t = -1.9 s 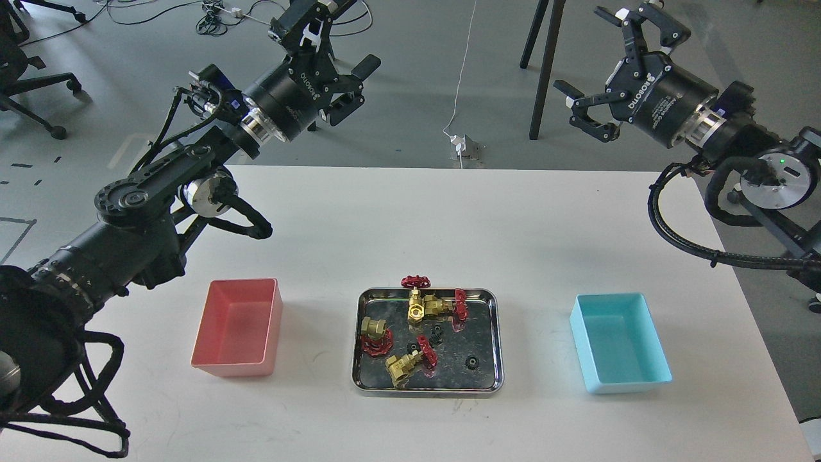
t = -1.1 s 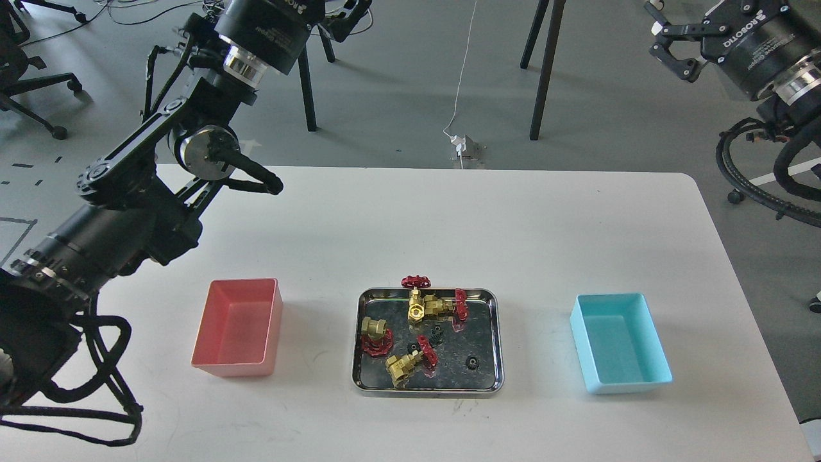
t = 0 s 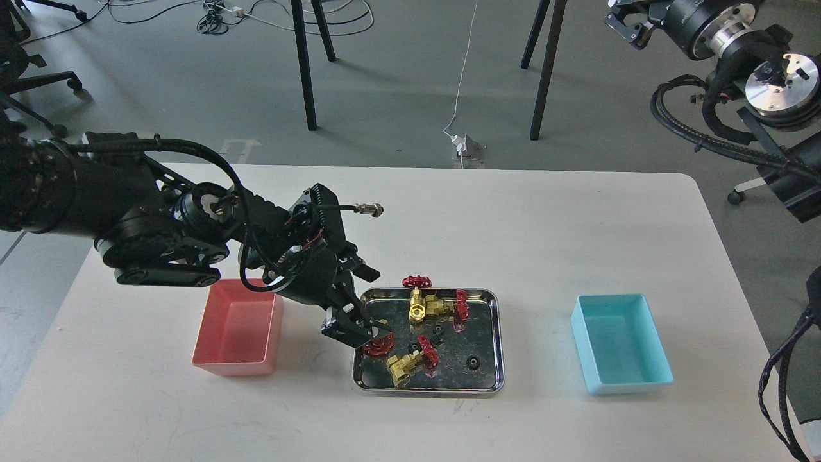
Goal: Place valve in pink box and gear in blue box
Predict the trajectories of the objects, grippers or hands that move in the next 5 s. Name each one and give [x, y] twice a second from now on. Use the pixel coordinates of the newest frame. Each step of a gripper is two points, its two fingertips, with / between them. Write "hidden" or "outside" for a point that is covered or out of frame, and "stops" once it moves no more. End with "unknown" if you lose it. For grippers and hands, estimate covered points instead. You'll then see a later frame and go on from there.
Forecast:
brass valve with red handwheel: [376, 338] [376, 338] [376, 338] [377, 334] [380, 322] [343, 269] [261, 284] [241, 309] [242, 318] [254, 321] [253, 333]
robot's left gripper: [377, 333]/[366, 284] [383, 349]/[373, 305] [386, 345]/[379, 314] [378, 340]/[375, 323] [381, 325]/[381, 321] [344, 259]/[343, 255] [241, 280]/[240, 276] [235, 311]/[234, 306] [241, 320]/[237, 307] [252, 327]/[243, 300] [277, 199]/[252, 174]
robot's right gripper: outside outside outside/[599, 14] outside/[599, 17] outside/[600, 21] outside outside outside outside outside outside/[596, 14]

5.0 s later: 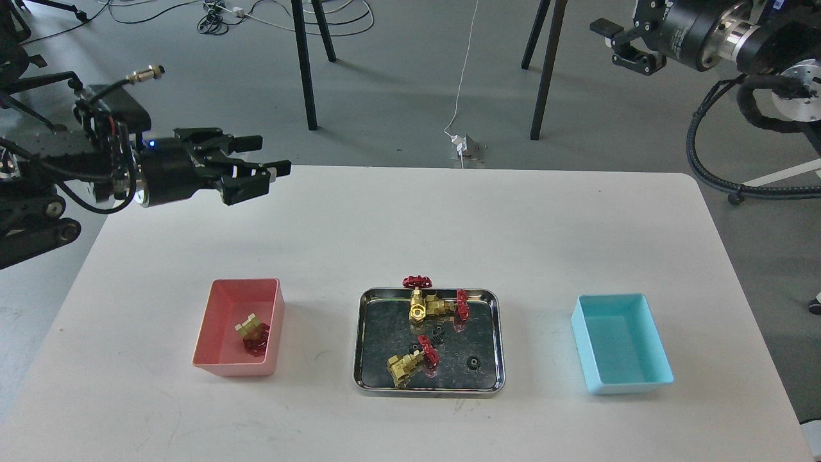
small black gear: [472, 363] [472, 363] [472, 363] hidden hidden hidden hidden hidden hidden [635, 294] [610, 331]
robot's left gripper: [279, 189]/[253, 165] outside outside outside/[362, 11] outside/[374, 27] outside/[377, 37] outside/[380, 48] outside/[380, 48] outside/[381, 49] outside/[417, 55] outside/[431, 58]
robot's right gripper: outside/[595, 18] [475, 214]/[519, 209] [470, 352]/[489, 314] [457, 367]/[469, 335] [464, 374]/[475, 344] [460, 375]/[470, 349] [461, 373]/[469, 353] [463, 367]/[466, 360] [458, 349]/[460, 345] [608, 271]/[611, 267] [605, 327]/[637, 294]

